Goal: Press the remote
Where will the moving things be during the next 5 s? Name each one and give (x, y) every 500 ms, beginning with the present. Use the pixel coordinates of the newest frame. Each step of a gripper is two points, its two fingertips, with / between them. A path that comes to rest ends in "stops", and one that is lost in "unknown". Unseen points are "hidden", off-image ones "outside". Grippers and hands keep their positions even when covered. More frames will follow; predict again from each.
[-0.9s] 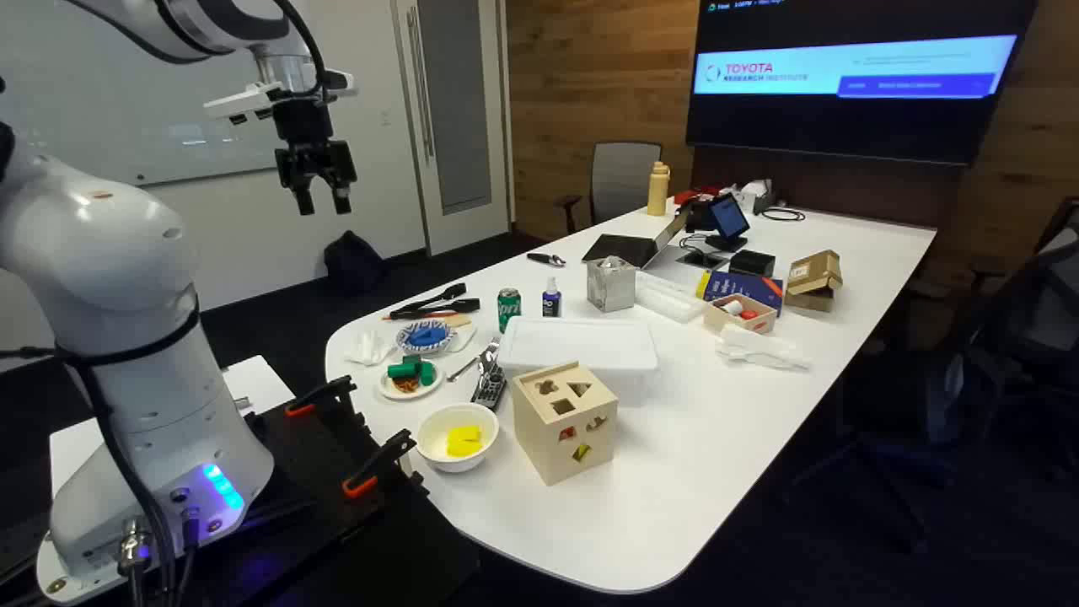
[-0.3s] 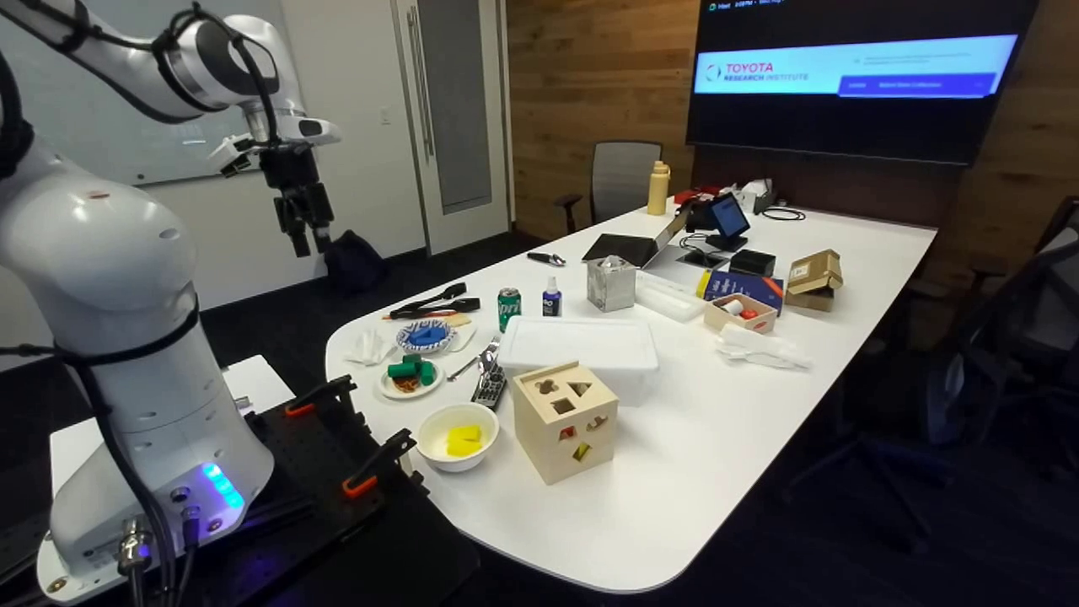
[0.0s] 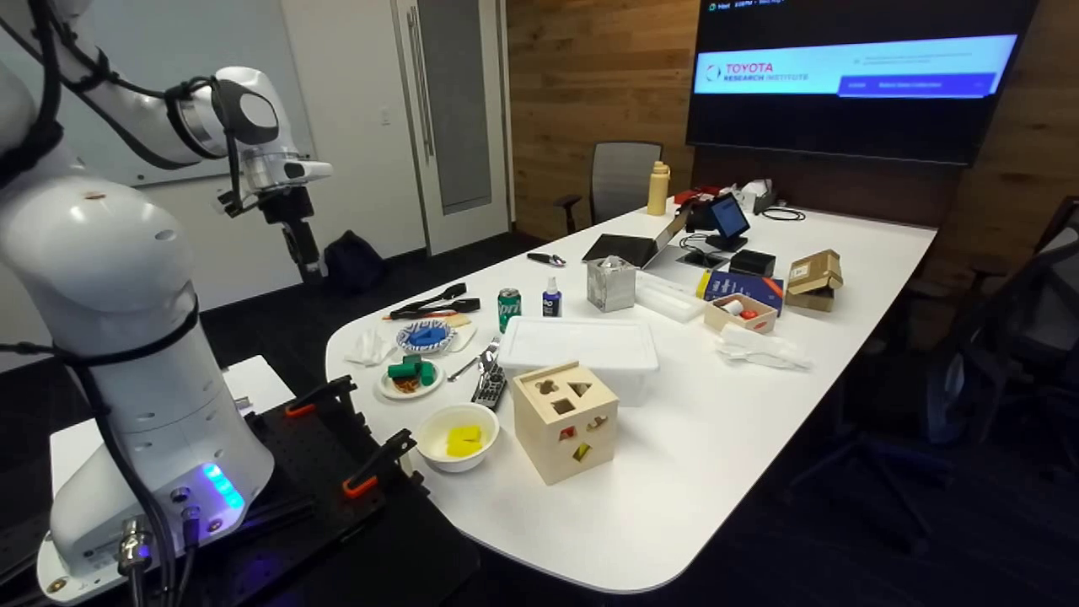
gripper: (320, 283)/(311, 280) (362, 305)/(362, 292) (403, 322)/(403, 308) (424, 343)/(423, 328) (431, 345)/(432, 330) (448, 360)/(450, 344) (466, 368)/(466, 361) (475, 365)/(475, 365) (481, 370)/(481, 370) (489, 371)/(489, 371) (500, 373)/(500, 373)

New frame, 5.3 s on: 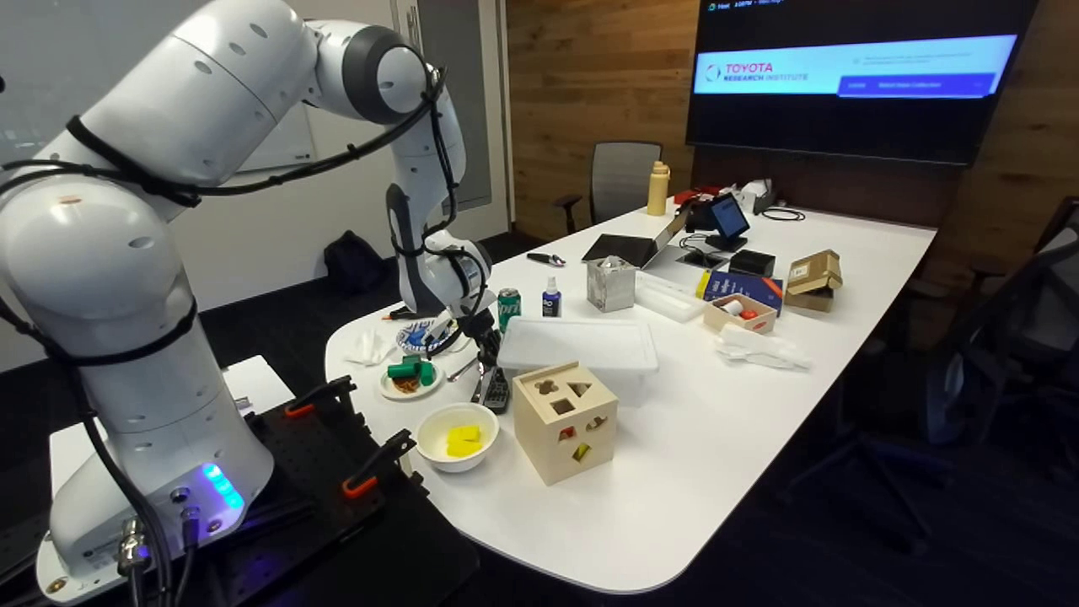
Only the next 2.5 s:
gripper: (504, 374)/(504, 374) (504, 374)/(504, 374) (504, 374)/(504, 374) (494, 377)/(494, 377) (477, 364)/(479, 360) (450, 353)/(460, 337)

